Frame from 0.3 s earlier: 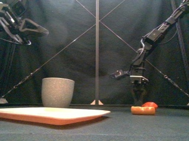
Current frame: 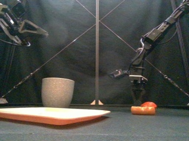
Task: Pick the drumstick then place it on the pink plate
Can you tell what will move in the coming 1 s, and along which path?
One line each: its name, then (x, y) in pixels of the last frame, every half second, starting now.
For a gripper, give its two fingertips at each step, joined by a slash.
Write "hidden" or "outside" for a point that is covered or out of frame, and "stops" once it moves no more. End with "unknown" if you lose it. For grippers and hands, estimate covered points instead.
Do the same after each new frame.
orange toy drumstick: (146, 106) (128, 94) (91, 84)
right gripper: (138, 107)/(137, 107) (118, 96)/(119, 95) (79, 82)/(80, 83)

